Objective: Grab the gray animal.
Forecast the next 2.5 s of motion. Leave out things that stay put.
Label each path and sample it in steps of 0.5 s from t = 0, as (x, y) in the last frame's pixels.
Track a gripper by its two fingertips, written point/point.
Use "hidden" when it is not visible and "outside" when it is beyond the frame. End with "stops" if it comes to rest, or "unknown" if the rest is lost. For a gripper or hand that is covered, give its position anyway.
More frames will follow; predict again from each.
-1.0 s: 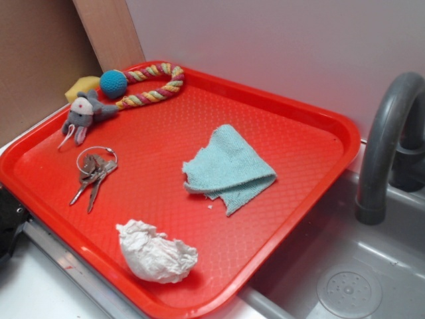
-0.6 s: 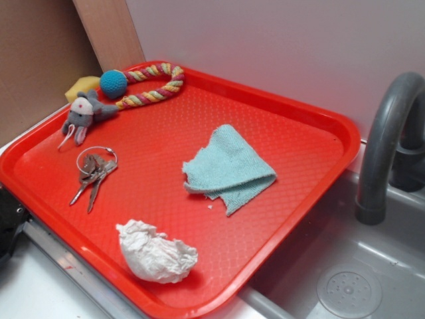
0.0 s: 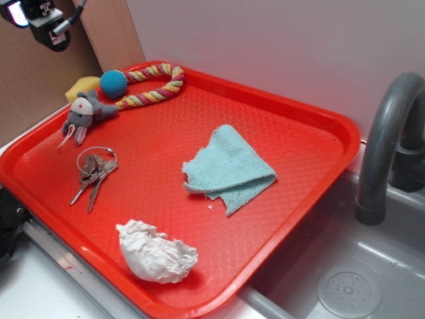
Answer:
gray plush rabbit: (86, 115) (86, 115) (86, 116) (85, 114) (80, 101) (75, 88)
robot's right gripper: (27, 28)/(55, 47) (42, 80)/(70, 98) (64, 102)/(91, 117) (78, 116)/(103, 133) (82, 120)/(101, 134) (71, 101)/(93, 111)

